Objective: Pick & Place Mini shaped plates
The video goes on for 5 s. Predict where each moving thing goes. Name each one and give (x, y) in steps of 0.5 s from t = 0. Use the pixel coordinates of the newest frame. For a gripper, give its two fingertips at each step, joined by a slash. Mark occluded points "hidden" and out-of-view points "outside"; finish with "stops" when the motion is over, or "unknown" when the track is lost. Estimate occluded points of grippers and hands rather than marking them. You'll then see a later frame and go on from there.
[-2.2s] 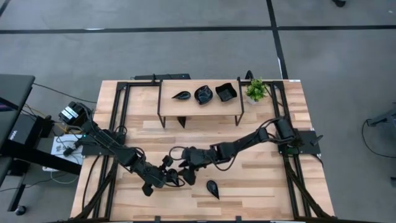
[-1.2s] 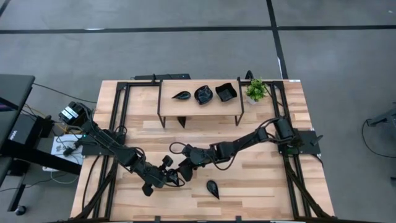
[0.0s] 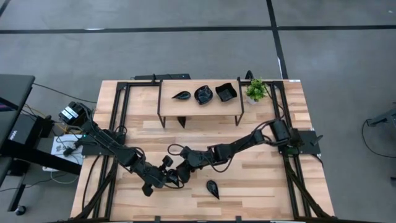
robot's left gripper: (172, 181)/(171, 181) (172, 181)/(171, 181) (173, 180)/(173, 181) (173, 180)/(173, 181) (174, 179)/(173, 181) (175, 177)/(172, 182) (170, 179)/(168, 184) (165, 181)/(164, 186) (167, 185)/(166, 189) (169, 183)/(171, 187) (173, 187)/(174, 191)
robot's right gripper: (173, 172)/(176, 168) (174, 173)/(176, 169) (174, 173)/(177, 170) (175, 173)/(176, 171) (175, 173)/(176, 171) (175, 173)/(176, 171) (177, 169)/(179, 167) (179, 168)/(181, 165) (181, 171)/(182, 167) (203, 154)/(204, 149) (208, 148)/(208, 142)

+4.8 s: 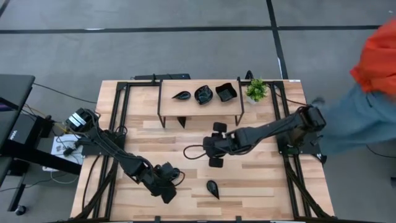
robot's left gripper: (174, 186)/(175, 189) (175, 192)/(176, 195) (165, 196)/(167, 202) (173, 176)/(173, 182) (192, 148)/(193, 152) (182, 146)/(185, 151) (176, 155)/(180, 161) (184, 168)/(188, 174) (177, 173)/(181, 179) (167, 176)/(174, 184) (166, 176)/(173, 184)
robot's right gripper: (207, 146)/(208, 141) (208, 152)/(209, 147) (211, 152)/(212, 147) (220, 156)/(219, 150) (245, 150)/(244, 144) (252, 153)/(250, 147) (252, 154)/(250, 148) (252, 154)/(251, 148) (251, 155)/(249, 149) (247, 157)/(246, 152) (245, 159)/(245, 153)

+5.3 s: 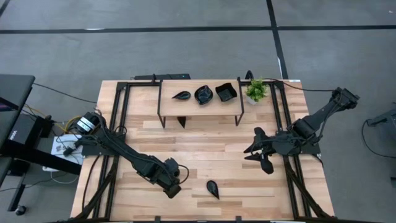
robot's left gripper: (166, 176)/(172, 184) (164, 179)/(170, 187) (166, 176)/(172, 184) (165, 176)/(170, 183) (165, 178)/(169, 183) (166, 179)/(170, 183) (167, 180)/(170, 183) (168, 180)/(170, 183) (168, 180)/(171, 184) (169, 179)/(172, 182) (173, 181)/(175, 183)

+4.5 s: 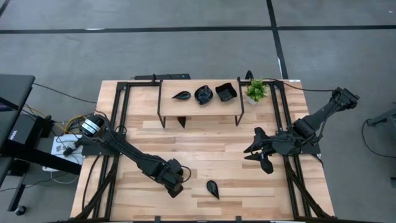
black teardrop mini plate: hidden hidden hidden hidden (176, 176) (176, 176) (176, 176) (176, 176) (176, 175) (177, 169) (179, 151)
robot's left gripper: (169, 179)/(172, 182) (173, 181)/(175, 183) (181, 173)/(182, 175) (180, 174)/(182, 177) (180, 174)/(182, 177) (179, 175)/(181, 178) (177, 176)/(178, 179) (177, 176)/(178, 179) (178, 177)/(179, 177) (181, 174)/(181, 174) (182, 154)/(182, 154)

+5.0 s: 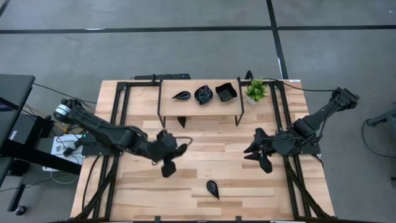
black teardrop mini plate: (179, 151) (175, 107) (173, 82) (178, 90) (183, 94) stops
robot's left gripper: (182, 154)/(182, 154) (177, 110)/(177, 110) (177, 87)/(177, 87) (179, 94)/(179, 95) (183, 98)/(183, 99) (183, 96)/(183, 96) (183, 96)/(183, 96) (181, 98)/(181, 99) (183, 100)/(183, 101) (182, 96)/(182, 99) (177, 85)/(177, 88)
robot's right gripper: (245, 159)/(244, 153) (241, 141)/(242, 136) (237, 120)/(240, 116) (237, 114)/(240, 110) stops

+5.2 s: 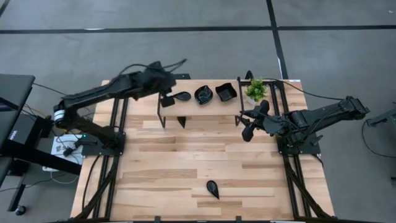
robot's left gripper: (173, 80)/(174, 83) (173, 109)/(174, 112) (180, 143)/(180, 146) (186, 161)/(186, 164) (188, 166)/(188, 168) stops
robot's right gripper: (237, 116)/(240, 112) (231, 127)/(233, 122) (219, 161)/(219, 156) (225, 186)/(226, 182) (220, 191)/(221, 187) (216, 187)/(217, 183) (214, 182)/(216, 179) (213, 185)/(214, 181) stops

